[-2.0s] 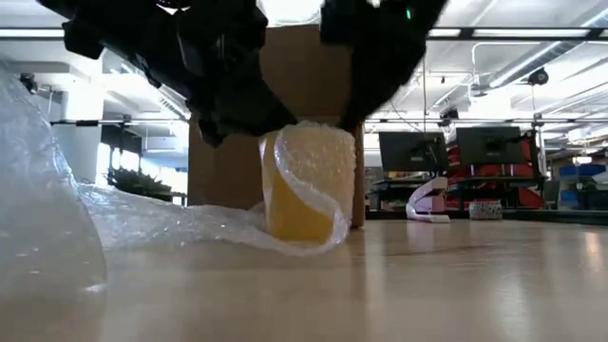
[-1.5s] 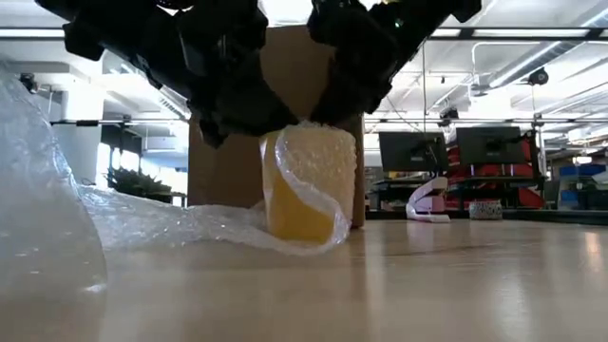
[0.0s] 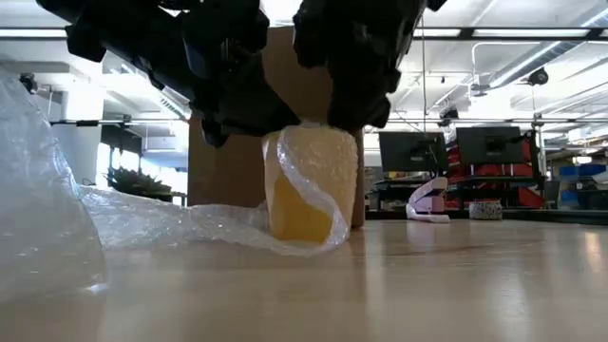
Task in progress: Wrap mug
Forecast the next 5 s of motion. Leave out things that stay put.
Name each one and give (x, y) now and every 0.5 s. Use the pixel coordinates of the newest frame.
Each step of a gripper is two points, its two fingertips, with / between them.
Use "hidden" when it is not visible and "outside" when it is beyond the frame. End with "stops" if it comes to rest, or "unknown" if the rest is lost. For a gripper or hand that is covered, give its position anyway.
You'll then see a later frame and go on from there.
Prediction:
left gripper: (303, 125)/(218, 147) (303, 125)/(218, 148) (304, 125)/(219, 148) (305, 125)/(219, 148) (305, 125)/(219, 148) (305, 124)/(220, 148) (306, 124)/(221, 149) (306, 124)/(220, 149) (274, 127)/(194, 149) (200, 135)/(134, 150) (126, 144)/(74, 151)
right gripper: (333, 142)/(342, 143) (316, 129)/(323, 131) (315, 138)/(323, 140) (320, 145)/(329, 147) (319, 133)/(328, 135) (320, 136)/(329, 138) (320, 156)/(329, 157) (316, 141)/(324, 143) (329, 116)/(335, 118) (358, 130)/(364, 132) (386, 143)/(393, 145)

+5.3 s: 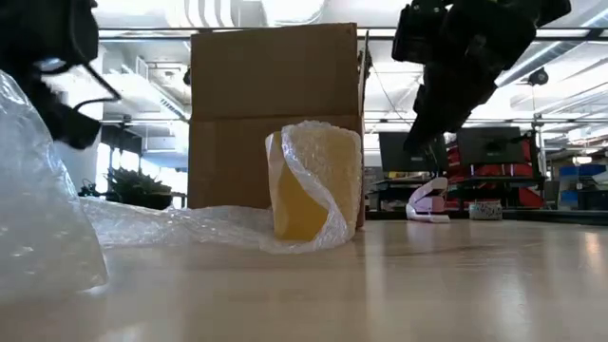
clear bubble wrap sheet: (237, 206) (227, 202) (239, 188) (265, 168) (292, 147) (286, 142) (288, 134) (296, 135) (300, 140) (304, 166) (306, 171)
left gripper: (82, 149)/(38, 152) (71, 182)/(52, 183) (110, 186)/(101, 186) (182, 170)/(173, 170) (255, 155)/(246, 155) (260, 140)/(251, 141) (276, 102)/(251, 111) (284, 89)/(224, 111) (290, 111)/(203, 141) (309, 133)/(251, 143) (310, 143)/(254, 153)
right gripper: (404, 151)/(410, 153) (379, 184)/(388, 187) (360, 175)/(373, 179) (346, 138)/(363, 143) (333, 101)/(353, 106) (324, 143)/(347, 147) (325, 144)/(345, 148) (329, 145)/(348, 150) (329, 145)/(348, 150) (329, 145)/(348, 150) (359, 68)/(384, 85)

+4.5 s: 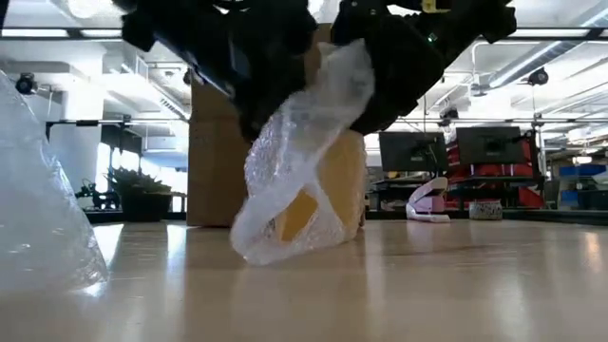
clear bubble wrap sheet: (304, 166) (306, 171) (303, 173) (302, 171) (301, 170) (302, 170) (303, 170) (306, 170) (298, 169) (314, 172) (315, 172)
left gripper: (309, 133)/(251, 143) (310, 143)/(254, 153) (310, 143)/(255, 153) (299, 143)/(249, 150) (265, 116)/(198, 106) (266, 131)/(202, 123) (278, 148)/(231, 149) (280, 153)/(247, 155) (269, 154)/(240, 156) (301, 102)/(223, 116) (279, 130)/(208, 132)
right gripper: (329, 145)/(348, 150) (359, 68)/(384, 85) (344, 92)/(363, 99) (329, 126)/(350, 131) (324, 147)/(342, 152) (323, 147)/(342, 152) (325, 144)/(343, 149) (328, 140)/(345, 144) (313, 130)/(327, 135) (332, 145)/(348, 150) (332, 145)/(348, 150)

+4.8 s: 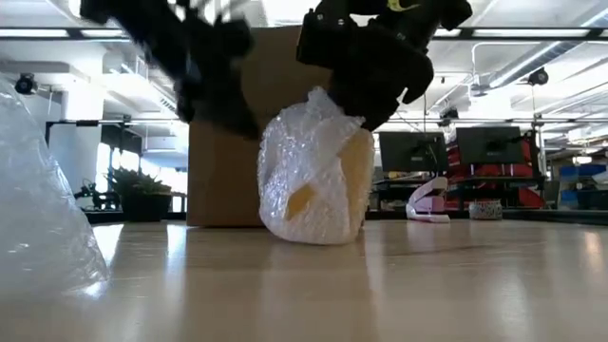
yellow mug: (319, 183) (321, 183) (324, 184) (321, 177) (321, 172) (335, 174) (336, 175) (333, 173) (337, 176) (342, 180) (351, 183)
clear bubble wrap sheet: (314, 172) (315, 172) (318, 173) (313, 168) (311, 162) (321, 163) (321, 163) (317, 160) (320, 166) (324, 174) (330, 179)
left gripper: (258, 139)/(186, 123) (311, 116)/(241, 145) (302, 133)/(242, 155) (294, 137)/(238, 157) (288, 140)/(234, 157) (295, 125)/(233, 135) (280, 94)/(223, 114) (305, 105)/(249, 125) (312, 113)/(251, 135) (313, 117)/(245, 143) (307, 103)/(233, 125)
right gripper: (332, 145)/(348, 150) (333, 145)/(350, 150) (335, 141)/(351, 145) (328, 126)/(343, 131) (327, 134)/(344, 139) (340, 138)/(357, 143) (340, 139)/(359, 143) (338, 137)/(356, 142) (333, 117)/(352, 133) (329, 92)/(348, 123) (325, 101)/(351, 139)

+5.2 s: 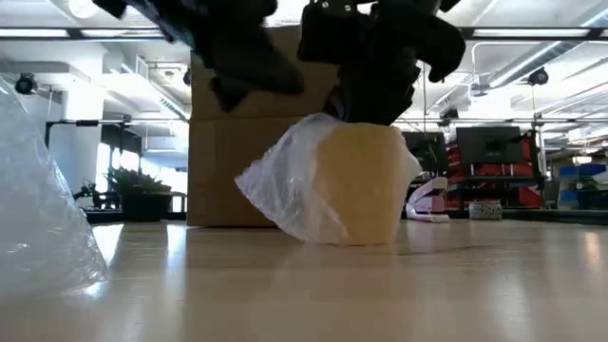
yellow mug: (355, 183) (355, 183) (317, 182) (299, 182) (301, 182) stops
clear bubble wrap sheet: (333, 181) (332, 181) (292, 178) (268, 177) stops
left gripper: (303, 92)/(227, 111) (303, 123)/(221, 134) (279, 105)/(205, 116) (280, 125)/(210, 141) (283, 125)/(213, 142) (284, 125)/(213, 141) (284, 124)/(213, 141) (284, 124)/(213, 141) (284, 124)/(213, 141) (282, 118)/(211, 135) (258, 102)/(191, 122)
right gripper: (324, 114)/(354, 152) (322, 114)/(353, 152) (295, 110)/(320, 149) (286, 106)/(290, 125) (308, 106)/(313, 135) (303, 106)/(320, 147) (322, 97)/(335, 142) (353, 88)/(355, 135) (336, 97)/(343, 142) (311, 107)/(328, 149) (304, 110)/(325, 150)

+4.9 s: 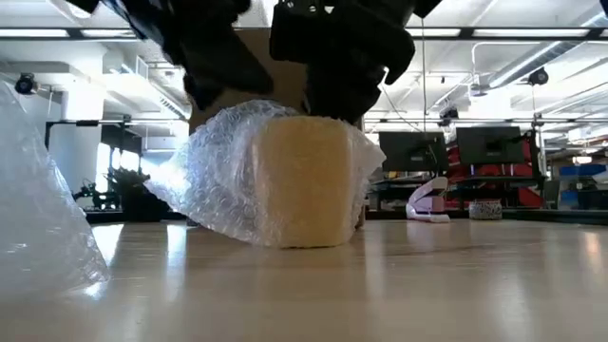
yellow mug: (306, 181) (306, 181) (306, 181) (307, 181) (308, 177) (308, 179) (318, 179) (324, 179) stops
clear bubble wrap sheet: (272, 175) (272, 175) (272, 175) (274, 176) (280, 175) (282, 177) (293, 176) stops
left gripper: (273, 90)/(202, 110) (198, 151)/(146, 167) (290, 100)/(207, 129) (289, 116)/(203, 142) (287, 120)/(202, 143) (288, 120)/(205, 140) (302, 115)/(217, 138) (311, 111)/(221, 136) (308, 95)/(222, 124) (302, 71)/(222, 106) (309, 98)/(226, 121)
right gripper: (305, 110)/(325, 150) (302, 110)/(323, 150) (302, 103)/(318, 142) (304, 79)/(304, 115) (295, 91)/(307, 126) (293, 106)/(319, 143) (300, 106)/(327, 143) (304, 102)/(330, 141) (303, 94)/(327, 132) (300, 78)/(319, 114) (303, 70)/(313, 106)

